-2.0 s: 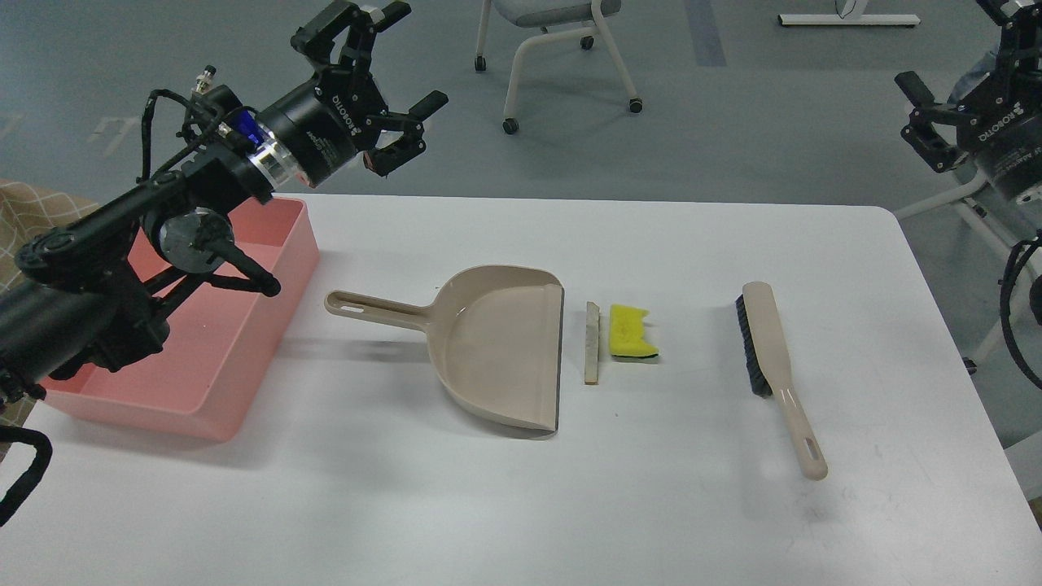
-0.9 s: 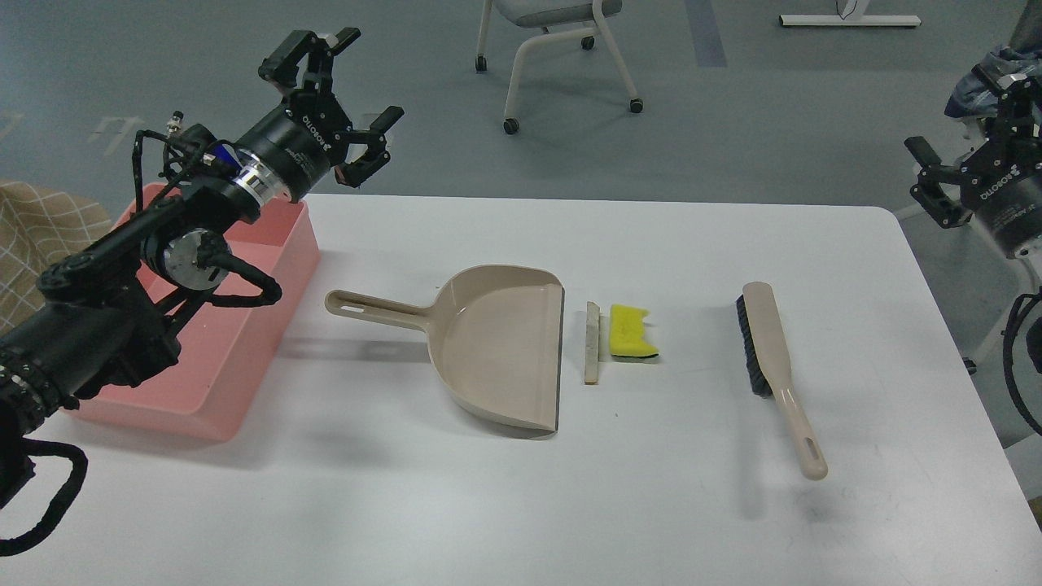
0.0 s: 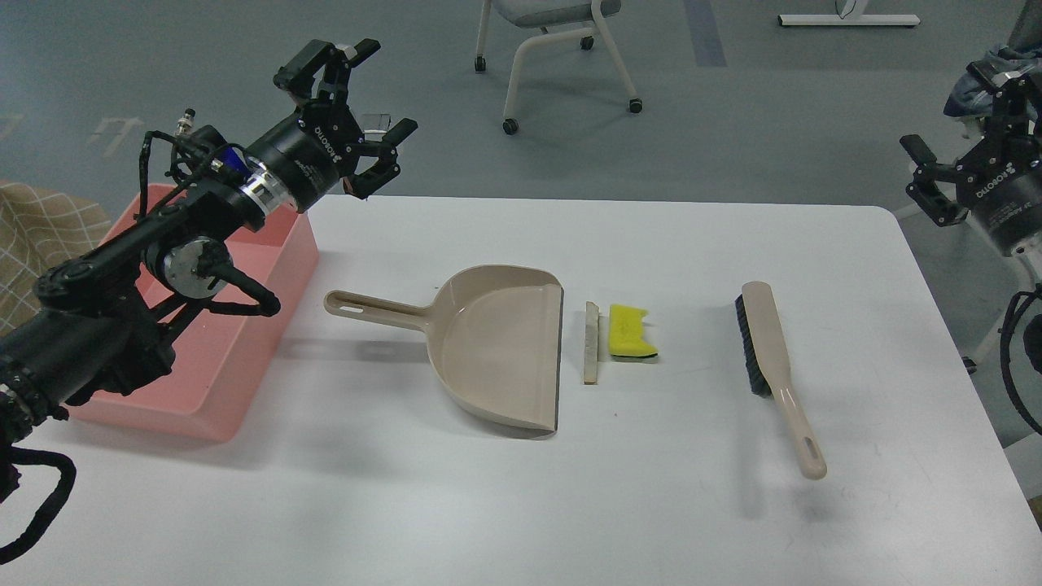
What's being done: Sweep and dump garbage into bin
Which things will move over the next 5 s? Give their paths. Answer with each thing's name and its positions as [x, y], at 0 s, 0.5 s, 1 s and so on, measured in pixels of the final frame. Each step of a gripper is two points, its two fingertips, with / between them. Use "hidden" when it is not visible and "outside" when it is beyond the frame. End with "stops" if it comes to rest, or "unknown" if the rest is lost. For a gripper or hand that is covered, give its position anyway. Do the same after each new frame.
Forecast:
robot's left gripper: [362, 49]/[400, 121] [381, 75]/[405, 150] [400, 197]/[388, 239] [379, 282]/[357, 316] [380, 289]/[358, 329] [370, 293]/[348, 335] [374, 286]/[355, 325] [369, 283]/[354, 317] [360, 292]/[355, 304] [361, 297]/[361, 297] [346, 278]/[346, 278]

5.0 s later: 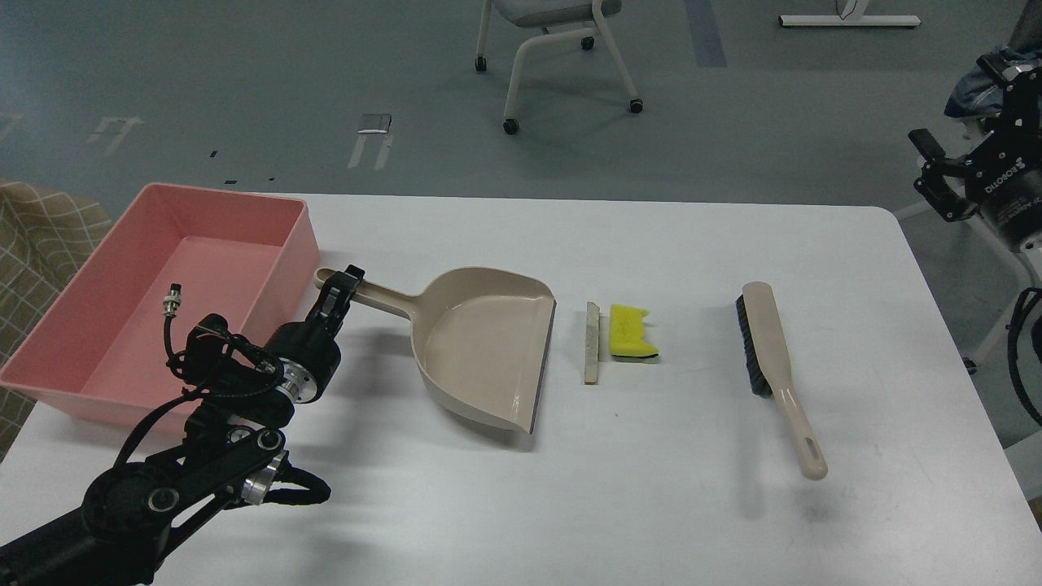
beige dustpan: [467, 339] [480, 335] [475, 316] [490, 303] [483, 314] [483, 316] [486, 314] [494, 320] stops
robot's left gripper: [346, 276]/[346, 276] [361, 268]/[361, 268] [354, 253]/[354, 253] [363, 240]/[363, 240] [359, 253]/[359, 253] [359, 255]/[359, 255] [362, 250]/[362, 250] [372, 255]/[372, 255] stops
robot's right gripper: [987, 63]/[921, 132] [963, 119]/[928, 185] [897, 257]/[911, 308] [860, 300]/[879, 348] [846, 307]/[865, 354] [840, 349]/[875, 385] [853, 376]/[908, 394] [801, 385]/[856, 398] [782, 410]/[833, 419] [769, 419]/[812, 426] [770, 419]/[805, 425]

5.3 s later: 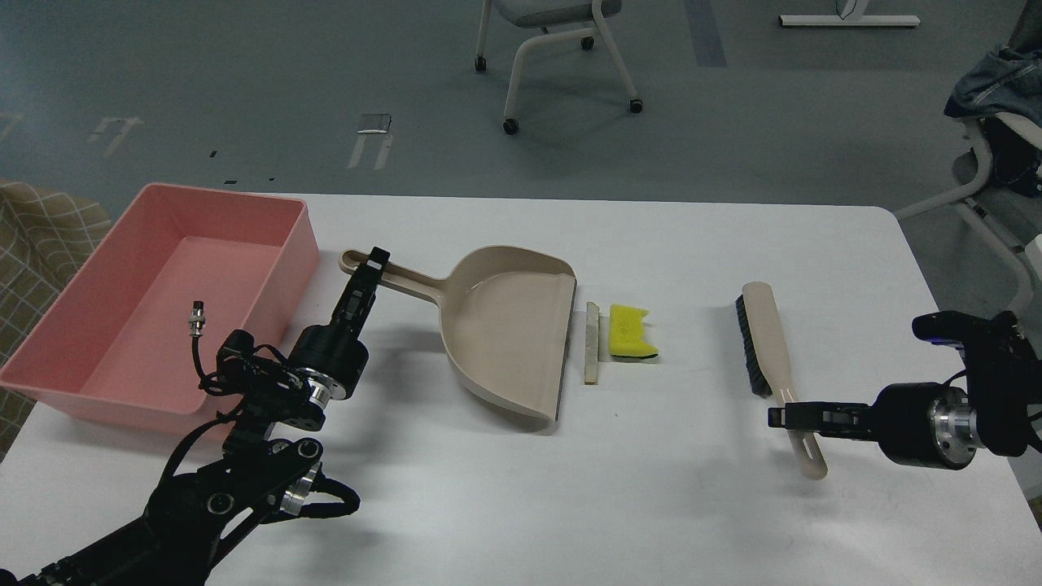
beige dustpan: [495, 322] [495, 322] [495, 322] [495, 329] [495, 335] [495, 337] [495, 337] [494, 337] [497, 327] [484, 289] [406, 232]
beige hand brush: [775, 368] [772, 368] [771, 364] [739, 362] [703, 362] [641, 360] [590, 346] [573, 307] [652, 257] [748, 260] [784, 290]
yellow sponge piece: [630, 332] [630, 332] [630, 332] [630, 332] [630, 332] [582, 327] [529, 325] [519, 326] [529, 315] [517, 275] [443, 216]
bread slice piece: [593, 342] [593, 342] [593, 342] [593, 342] [593, 342] [553, 342] [509, 346] [499, 350] [503, 341] [491, 305] [417, 251]
robot's left gripper: [372, 258]/[372, 258] [372, 258]/[372, 258] [372, 258]/[372, 258] [379, 270]/[379, 270] [376, 271]/[376, 271] [376, 272]/[376, 272] [376, 272]/[376, 272] [376, 272]/[376, 272] [369, 274]/[369, 274] [359, 244]/[359, 244] [258, 175]/[258, 175]
robot's right gripper: [773, 421]/[804, 426] [780, 425]/[796, 427] [790, 424]/[790, 424] [782, 420]/[782, 420] [730, 421]/[730, 421] [656, 418]/[656, 418] [608, 415]/[608, 415] [595, 375]/[595, 375] [642, 318]/[642, 318] [800, 328]/[800, 328] [795, 349]/[795, 349]

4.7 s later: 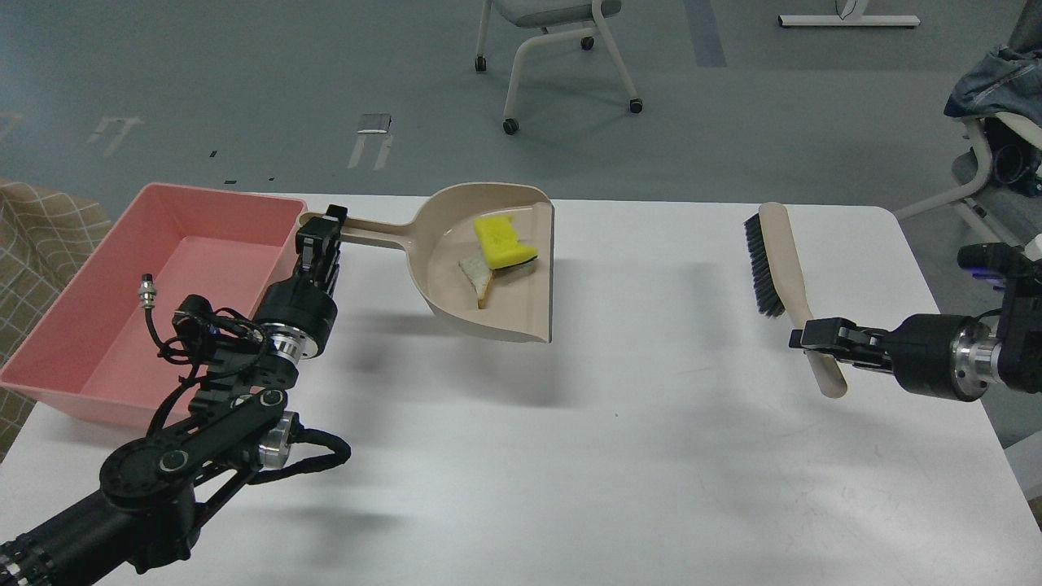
beige dustpan: [469, 259] [346, 207] [247, 208] [149, 209] [89, 185] [41, 109] [195, 118] [409, 175] [480, 257] [513, 300] [513, 310]
beige hand brush: [788, 286] [780, 293] [774, 295] [769, 297] [765, 298] [759, 298] [770, 296] stops
yellow sponge piece: [503, 243] [385, 191] [295, 195] [205, 200] [187, 242] [210, 323] [213, 335] stops
bread slice piece: [477, 275] [359, 228] [264, 230] [169, 232] [159, 252] [211, 286] [218, 291] stops
robot's left gripper: [324, 212]/[324, 212] [180, 161]/[180, 161] outside outside outside outside outside [281, 120]/[281, 120] [382, 190]/[382, 190] [403, 231]/[403, 231] [405, 232]/[388, 265]
robot's right gripper: [799, 345]/[799, 345] [793, 351]/[793, 351] [790, 354]/[790, 354] [781, 355]/[781, 355] [778, 355]/[778, 355] [770, 354]/[770, 354] [786, 353]/[786, 353] stops

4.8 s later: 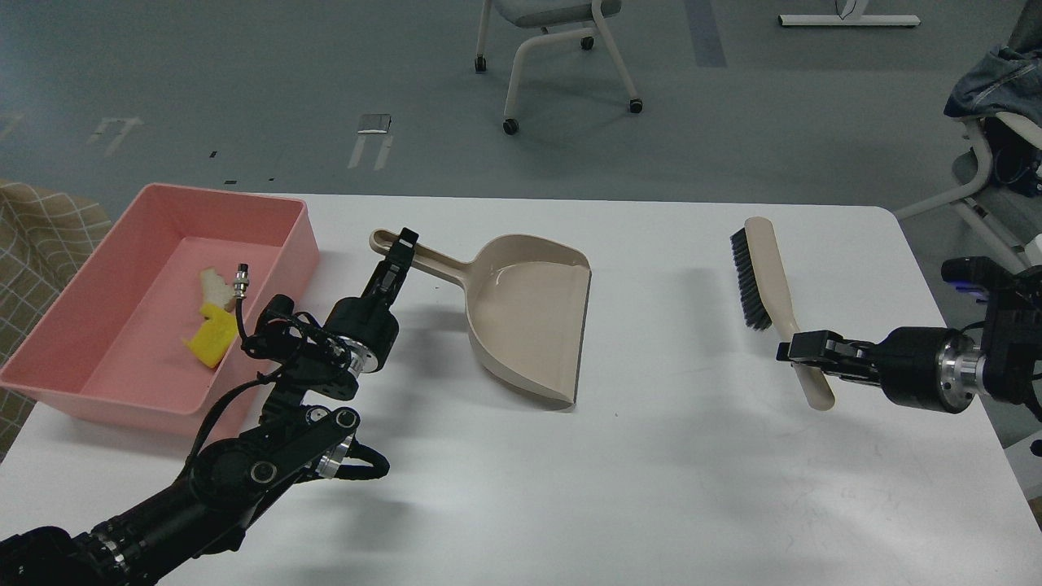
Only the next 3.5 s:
beige hand brush: [773, 301] [773, 301] [772, 307] [772, 322] [771, 333] [761, 344] stops
robot's left gripper: [405, 231]/[395, 248] [404, 246]/[385, 284] [386, 285]/[366, 321] [354, 283]/[335, 317] [352, 278]/[333, 313] [351, 278]/[333, 313] [357, 257]/[342, 294] [287, 123]/[303, 181]
robot's right gripper: [787, 358]/[787, 358] [785, 357]/[786, 358] [784, 360]/[785, 360] [784, 381]/[786, 382] [780, 388]/[791, 393] [769, 383]/[806, 399] [815, 344]/[861, 365] [903, 150]/[938, 191]

